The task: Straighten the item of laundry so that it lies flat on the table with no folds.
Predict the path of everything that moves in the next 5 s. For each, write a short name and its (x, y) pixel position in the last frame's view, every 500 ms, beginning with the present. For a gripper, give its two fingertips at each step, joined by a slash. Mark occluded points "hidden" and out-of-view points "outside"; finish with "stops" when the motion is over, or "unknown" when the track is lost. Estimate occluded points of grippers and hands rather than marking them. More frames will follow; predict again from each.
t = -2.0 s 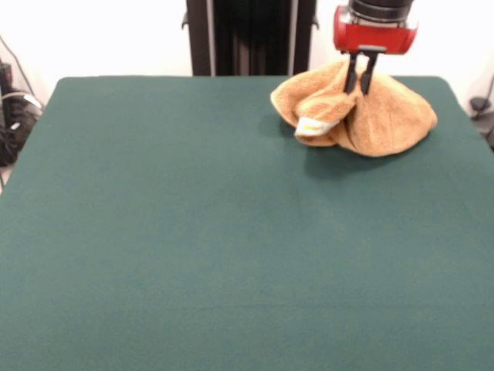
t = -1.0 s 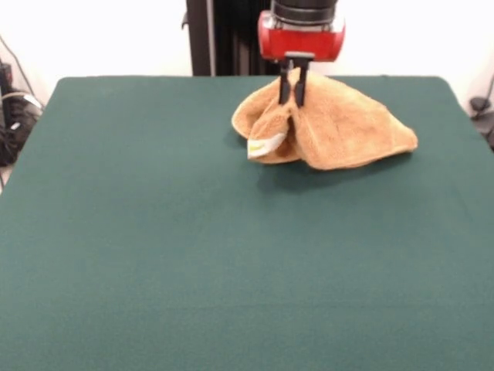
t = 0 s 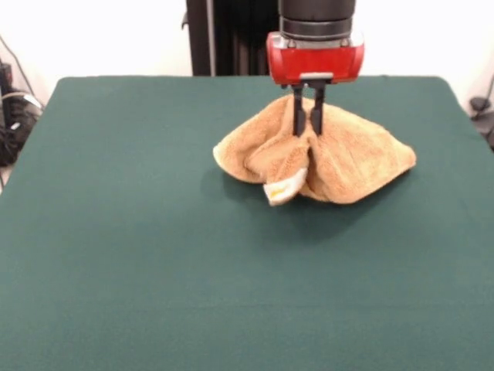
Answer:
orange towel: (313, 152) (317, 169) (322, 174) (333, 158) (352, 143) (355, 144) (356, 151) (355, 163) (322, 186) (310, 181) (312, 174)
gripper: (301, 128)/(301, 128) (319, 140)/(318, 140) (321, 141)/(321, 141) (352, 118)/(351, 118) (385, 86)/(385, 86) (390, 78)/(389, 78) (393, 77)/(393, 77) (390, 95)/(389, 95) (362, 115)/(361, 115) (334, 120)/(334, 120) (337, 108)/(337, 108)

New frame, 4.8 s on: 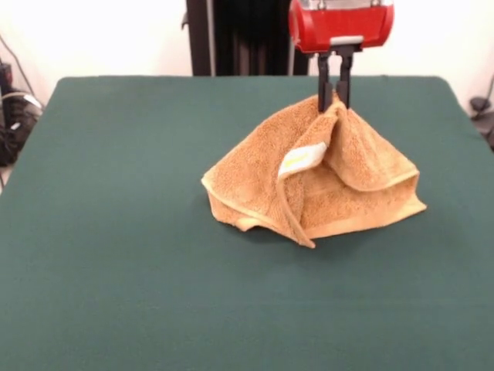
orange towel: (311, 177) (313, 170) (313, 166) (313, 171) stops
gripper: (337, 108)/(337, 108) (340, 100)/(340, 100) (337, 95)/(336, 95) (336, 91)/(331, 91) (348, 83)/(319, 83) (350, 76)/(319, 75) (360, 89)/(328, 88) (369, 126)/(335, 126) (389, 174)/(353, 174) (391, 194)/(357, 196) (379, 195)/(346, 196)

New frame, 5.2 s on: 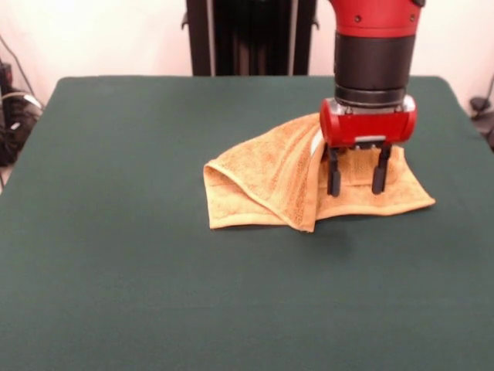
gripper: (374, 191)/(342, 192) (365, 153)/(335, 154) (359, 112)/(330, 113) (356, 82)/(327, 83) (354, 69)/(326, 69) (362, 55)/(334, 55) (389, 52)/(361, 53) (395, 95)/(363, 95) (384, 147)/(352, 148) (375, 174)/(344, 175) (365, 179)/(335, 180)

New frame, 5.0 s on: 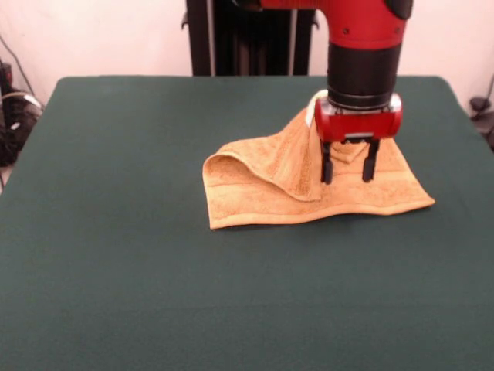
gripper: (365, 179)/(335, 180) (357, 164)/(326, 164) (360, 135)/(328, 135) (353, 127)/(325, 128) (349, 133)/(322, 135) (339, 140)/(313, 141) (324, 144)/(298, 145) (324, 145)/(298, 145) (329, 108)/(303, 109) (339, 79)/(314, 79) (345, 67)/(320, 67)

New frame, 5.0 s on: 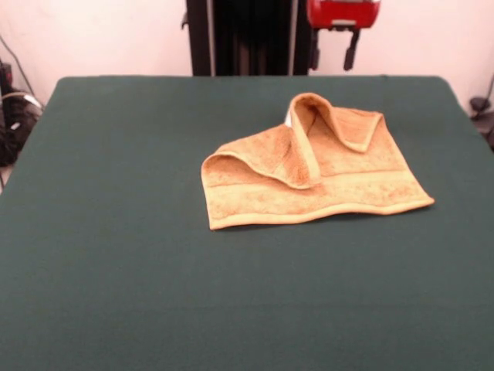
gripper: (345, 67)/(320, 67) (347, 69)/(322, 68) (350, 92)/(324, 91) (354, 124)/(326, 123) (347, 148)/(317, 146) (332, 167)/(301, 164) (333, 178)/(303, 175) (319, 177)/(319, 177) (324, 179)/(324, 179) (347, 178)/(317, 177) (348, 166)/(317, 165)

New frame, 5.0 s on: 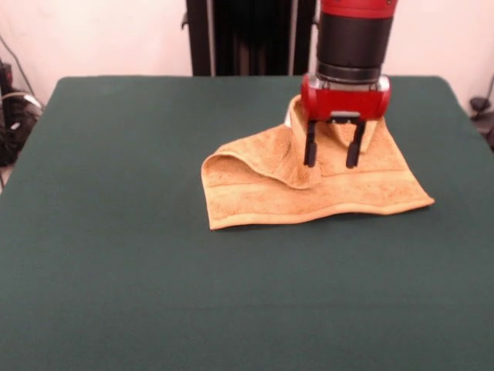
orange towel: (313, 167) (313, 167) (313, 167) (313, 167) (313, 168) (315, 164) (319, 144) (309, 161) (307, 165) stops
gripper: (348, 166)/(317, 165) (337, 144)/(307, 143) (325, 144)/(298, 143) (317, 155)/(291, 154) (303, 159)/(303, 159) (307, 141)/(307, 141) (320, 55)/(320, 55) (299, 22)/(269, 19) (311, 29)/(281, 28) (338, 35)/(309, 35) (381, 44)/(352, 46)

